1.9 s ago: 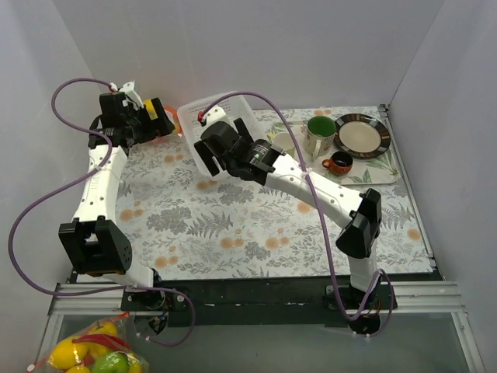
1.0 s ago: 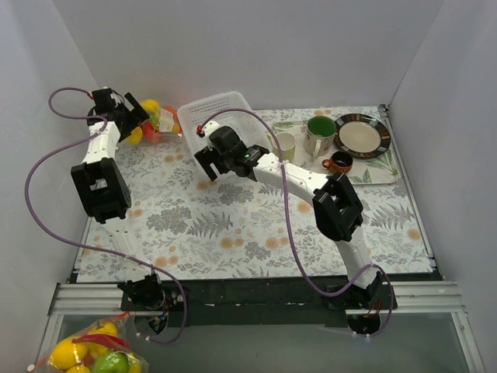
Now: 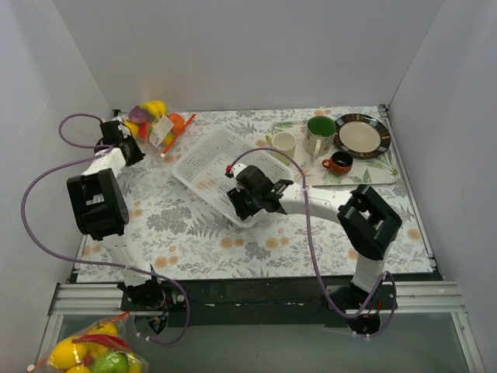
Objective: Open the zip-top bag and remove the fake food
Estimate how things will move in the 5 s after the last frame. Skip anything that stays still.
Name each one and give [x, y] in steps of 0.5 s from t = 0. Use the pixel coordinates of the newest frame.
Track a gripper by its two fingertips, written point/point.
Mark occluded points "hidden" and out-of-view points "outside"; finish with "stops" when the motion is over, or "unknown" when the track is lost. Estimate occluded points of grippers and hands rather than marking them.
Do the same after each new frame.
white perforated plastic basket: [233, 176] [257, 209] [259, 211] [259, 211] [259, 211] [259, 211] [261, 213] [271, 220] [278, 223] stops
clear zip-top bag with orange zipper: [155, 125] [152, 125] [152, 125] [151, 125] [151, 125] [151, 124] [158, 138] [177, 181] [167, 203] [155, 203] [137, 197]
yellow-orange fake mango: [167, 138] hidden hidden [161, 140] [161, 140] [160, 137] hidden [168, 178] [157, 203] hidden hidden
small orange fake pumpkin: [175, 123] [175, 123] [175, 124] [174, 124] [174, 124] [172, 121] hidden [183, 162] [176, 180] [151, 177] [137, 174]
robot's left gripper: [141, 158]/[142, 157] [156, 139]/[180, 142] [155, 142]/[172, 150] [164, 138]/[168, 140] [158, 137]/[169, 145] [163, 137]/[164, 137] [163, 133]/[164, 134] [153, 165]/[155, 166] [171, 169]/[172, 170] [162, 188]/[167, 194] [80, 158]/[113, 155]
robot's right gripper: [237, 213]/[248, 206] [261, 251]/[275, 242] [269, 230]/[286, 224] [274, 233]/[290, 227] [275, 229]/[293, 222] [279, 226]/[297, 220] [280, 234]/[298, 228] [295, 233]/[309, 231] [264, 213]/[289, 200] [215, 192]/[230, 163] [227, 223]/[238, 194]

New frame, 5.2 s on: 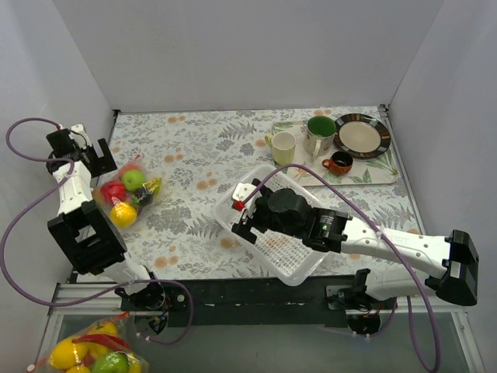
clear zip-top bag with orange zipper: [129, 194] [136, 196] [145, 196] [140, 187] [156, 206] [175, 217] [173, 213] [171, 212] [179, 207] [191, 207] [196, 207]
yellow-orange fake mango: hidden hidden hidden [141, 163] [159, 182] [174, 190] [175, 189] [174, 190] [183, 188] [191, 188] [190, 190]
small orange fake pumpkin: [130, 173] [141, 175] [158, 177] [166, 176] [185, 199] [202, 210] [200, 210] [199, 208] [199, 210] [206, 211] [212, 210]
robot's left gripper: [87, 176]/[114, 166] [101, 186]/[123, 172] [132, 179]/[134, 178] [142, 167]/[143, 167] [156, 187]/[157, 187] [169, 193]/[170, 194] [169, 192]/[170, 193] [170, 192]/[171, 192] [162, 182]/[174, 187] [159, 158]/[173, 166] [140, 160]/[149, 170]
robot's right gripper: [233, 226]/[245, 197] [237, 230]/[250, 202] [235, 227]/[249, 200] [220, 172]/[238, 147] [193, 188]/[203, 161] [194, 181]/[201, 160] [192, 195]/[196, 178] [189, 195]/[192, 183] [192, 192]/[192, 192] [199, 192]/[199, 192] [204, 191]/[204, 191]

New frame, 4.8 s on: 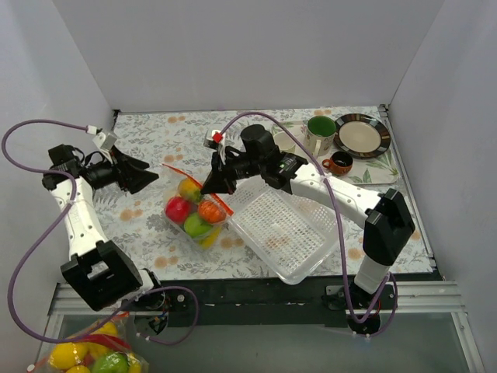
clear zip-top bag with orange zipper: [195, 207] [197, 207] [194, 204] [197, 208] [194, 204] [187, 197] [189, 214] [195, 202] [192, 210] [193, 202] [194, 204]
yellow-orange fake mango: [190, 190] [190, 189] [186, 187] [190, 192] [188, 190] [182, 185] [182, 199] [186, 190] [184, 199] [186, 189] [189, 193]
small orange fake pumpkin: [211, 211] [214, 209] [210, 207] [213, 214] [212, 209] [212, 197] [220, 201] [218, 208] [218, 195] [221, 190] [222, 187]
robot's left gripper: [150, 164]/[159, 174] [147, 171]/[156, 182] [151, 161]/[159, 173] [169, 165]/[174, 176] [174, 169]/[175, 172] [173, 168]/[174, 171] [175, 173]/[176, 175] [175, 173]/[176, 176] [168, 157]/[181, 187] [169, 165]/[182, 195] [179, 170]/[184, 187]
robot's right gripper: [201, 190]/[201, 190] [202, 190]/[202, 190] [196, 188]/[196, 188] [198, 197]/[198, 197] [201, 195]/[201, 195] [203, 185]/[207, 167] [189, 193]/[191, 166] [182, 186]/[181, 176] [182, 183]/[182, 183] [186, 178]/[186, 178] [186, 180]/[186, 180]

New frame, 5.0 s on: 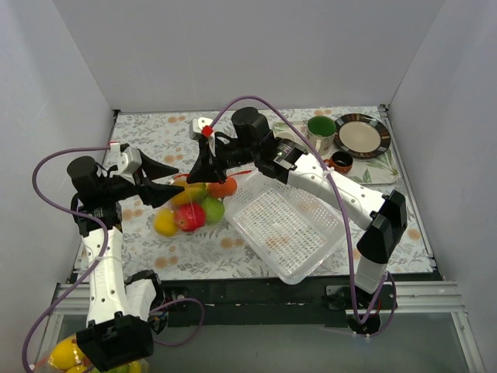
small orange fake pumpkin: [222, 186] [217, 183] [222, 189] [222, 190] [222, 192] [223, 193] [223, 193] [224, 196] [224, 196] [224, 197] [220, 190]
robot's left gripper: [179, 171]/[184, 187] [181, 174]/[182, 176] [184, 177]/[184, 178] [186, 183]/[187, 184] [186, 183]/[187, 185] [187, 184]/[187, 186] [187, 186]/[187, 187] [187, 186]/[188, 188] [187, 186]/[188, 188] [188, 183]/[188, 184] [186, 178]/[191, 195]
robot's right gripper: [186, 180]/[186, 180] [188, 177]/[188, 177] [183, 181]/[184, 158] [177, 181]/[177, 167] [174, 190]/[173, 173] [171, 186]/[171, 177] [171, 184]/[171, 176] [172, 179]/[172, 175] [173, 177]/[173, 174] [182, 174]/[181, 170] [184, 171]/[184, 168]

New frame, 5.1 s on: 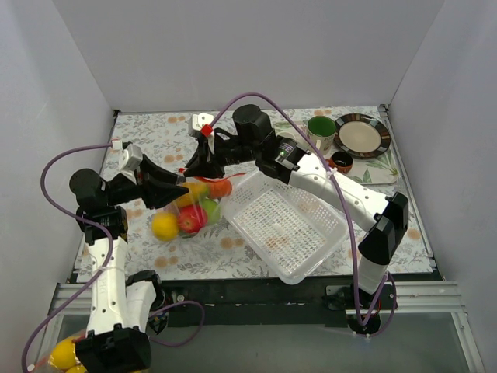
clear zip-top bag with orange zipper: [193, 205] [191, 206] [186, 200] [178, 193] [169, 178] [161, 184] [165, 201] [163, 203] [162, 205] [163, 216] [164, 217]
yellow-orange fake mango: [190, 194] [191, 194] [186, 186] [176, 180] [165, 169] [159, 175] [178, 202] [181, 207] [183, 211] [189, 223] [188, 224]
small orange fake pumpkin: [218, 188] [221, 195] [219, 189] [210, 186] [200, 176] [187, 176] [188, 191] [188, 193] [188, 194] [190, 198] [190, 199]
robot's left gripper: [187, 179]/[189, 188] [186, 177]/[187, 179] [183, 170]/[184, 172] [163, 153]/[163, 155] [150, 148]/[151, 149] [150, 158]/[151, 159] [168, 209]/[169, 211] [169, 213]/[170, 214] [165, 206]/[173, 222] [145, 176]/[160, 187] [141, 204]/[153, 206]
robot's right gripper: [184, 172]/[184, 170] [184, 172]/[184, 169] [199, 172]/[199, 169] [232, 179]/[233, 177] [228, 174]/[229, 172] [217, 175]/[222, 167] [206, 175]/[212, 166] [202, 203]/[206, 197] [196, 213]/[199, 208] [198, 216]/[202, 211] [205, 231]/[209, 225]

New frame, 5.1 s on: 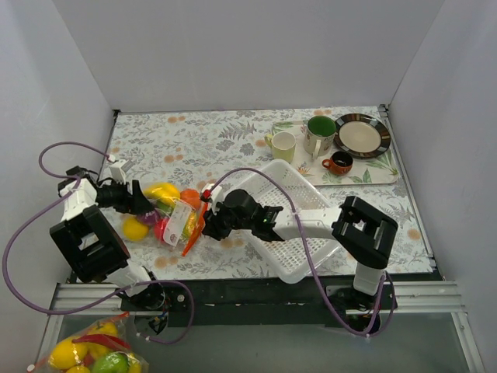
clear zip-top bag with orange zipper: [165, 218] [162, 217] [163, 219] [162, 221] [162, 220] [170, 218] [175, 219] [171, 221] [164, 221] stops
yellow-orange fake mango: [188, 225] [188, 226] [198, 227] [213, 236] [214, 229] [246, 207] [281, 199] [287, 207] [286, 212] [289, 212] [290, 212]
small orange fake pumpkin: [190, 199] [189, 198] [190, 201] [192, 208] [192, 207] [199, 210] [204, 217] [203, 220] [200, 221] hidden hidden
robot's left gripper: [142, 204]/[154, 207] [145, 206]/[155, 208] [154, 214]/[155, 214] [154, 216]/[155, 217] [153, 217]/[154, 217] [156, 197]/[157, 198] [161, 202]/[162, 202] [155, 216]/[156, 216] stops
robot's right gripper: [203, 231]/[207, 224] [192, 236]/[204, 217] [195, 240]/[210, 221] [191, 240]/[207, 221] [204, 245]/[215, 230] [242, 205]/[259, 192] [257, 209]/[280, 194] [204, 239]/[220, 216] [201, 236]/[216, 215] [203, 234]/[216, 214] [202, 210]/[217, 189]

